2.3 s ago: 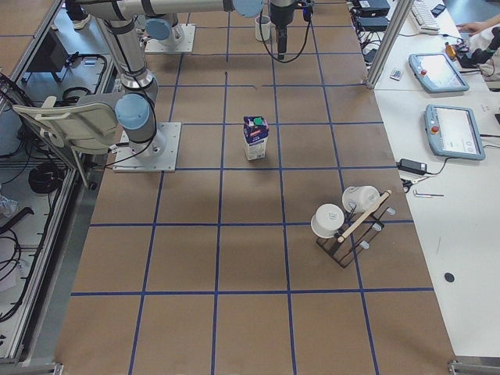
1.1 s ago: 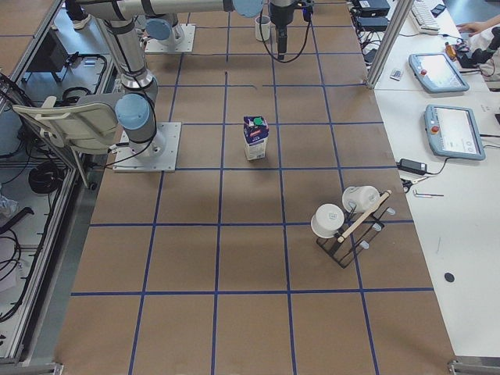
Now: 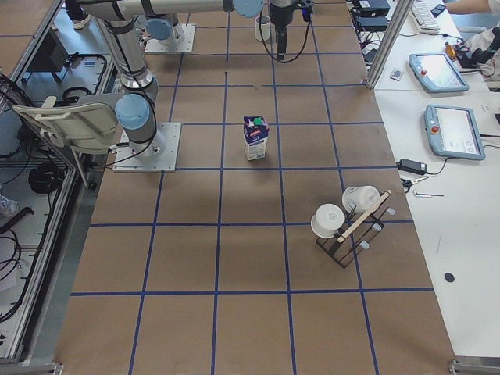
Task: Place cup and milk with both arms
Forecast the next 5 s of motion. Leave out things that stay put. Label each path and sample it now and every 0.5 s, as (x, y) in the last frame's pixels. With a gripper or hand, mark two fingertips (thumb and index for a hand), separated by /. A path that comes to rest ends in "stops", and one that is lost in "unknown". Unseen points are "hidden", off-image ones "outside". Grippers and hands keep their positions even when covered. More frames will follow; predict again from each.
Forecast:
blue and white milk carton: (255, 138) (255, 138) (255, 138) (255, 138) (255, 138) (255, 138) (256, 137) (257, 135) (264, 120) (266, 105) (265, 93)
white cup: (262, 29) (262, 29) (262, 29) (262, 29) (263, 28) (264, 28) hidden hidden (230, 73) (231, 76) (231, 80)
right gripper: (281, 60)/(281, 55) (282, 68)/(282, 63) (280, 87)/(279, 80) (273, 127)/(270, 118) (268, 132)/(265, 122) (263, 134)/(260, 123) (261, 132)/(259, 123) (261, 129)/(259, 122) (267, 111)/(266, 104) (269, 95)/(268, 90) (268, 82)/(267, 77)
left gripper: outside outside outside (261, 26)/(263, 22) (262, 25)/(264, 22) (262, 24)/(264, 21) (259, 31)/(261, 29) (254, 43)/(256, 41) (234, 63)/(236, 60) (235, 63)/(236, 60) (239, 59)/(241, 55)
person's hand: (445, 11)/(440, 6) (447, 13)/(441, 7) (449, 15)/(445, 7) (453, 17)/(452, 5) (453, 18)/(453, 6) (454, 19)/(453, 7) (454, 21)/(452, 11) (455, 23)/(451, 16) stops

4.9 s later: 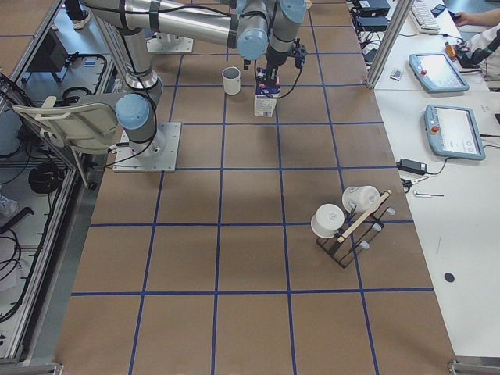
blue and white milk carton: (266, 93) (255, 90) (244, 86) (235, 84) (236, 84) (237, 84) (234, 85) (231, 86) stops
right gripper: (270, 83)/(269, 77) (258, 80)/(258, 75) (247, 77)/(247, 72) (238, 75)/(238, 70) (238, 75)/(238, 70) (238, 75)/(238, 70) (238, 75)/(238, 69) (237, 76)/(237, 68) (248, 69)/(248, 62) (265, 59)/(264, 53) (275, 54)/(274, 48)
person's hand: (457, 23)/(452, 16) (458, 24)/(452, 16) (459, 25)/(453, 17) (461, 25)/(455, 17) (470, 22)/(464, 13) (478, 19)/(473, 10) (481, 17)/(476, 9) (483, 16)/(478, 8) (482, 16)/(478, 8) (480, 16)/(476, 8) (478, 16)/(473, 9)

